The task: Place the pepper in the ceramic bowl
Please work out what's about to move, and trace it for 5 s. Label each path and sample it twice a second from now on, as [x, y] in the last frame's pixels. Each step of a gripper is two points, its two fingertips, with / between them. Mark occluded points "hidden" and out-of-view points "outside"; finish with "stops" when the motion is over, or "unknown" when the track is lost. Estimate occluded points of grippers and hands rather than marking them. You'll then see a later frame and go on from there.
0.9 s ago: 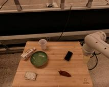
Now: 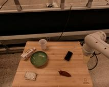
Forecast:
robot's right gripper: [84, 63]/[81, 51] [84, 63]/[81, 51] [81, 65]/[78, 53] [78, 68]/[74, 56] [75, 71]/[71, 59] [71, 74]/[67, 62] [69, 76]/[65, 64] [69, 77]/[64, 65] [68, 77]/[64, 65] [68, 77]/[63, 66] [68, 77]/[63, 66]

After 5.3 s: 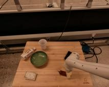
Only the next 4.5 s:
dark red pepper: [65, 74] [62, 73] [61, 70] [58, 67] [56, 64] [50, 63] [46, 61] [44, 60] [42, 60] [42, 59]
robot's right gripper: [67, 77]/[63, 67] [66, 74]/[64, 70] [63, 69]/[63, 68] [62, 67]/[62, 66] [59, 63]/[58, 62] [53, 62]/[52, 61] [49, 60]/[48, 59] [46, 59]/[46, 58] [45, 58]/[45, 57] [46, 60]/[43, 55]

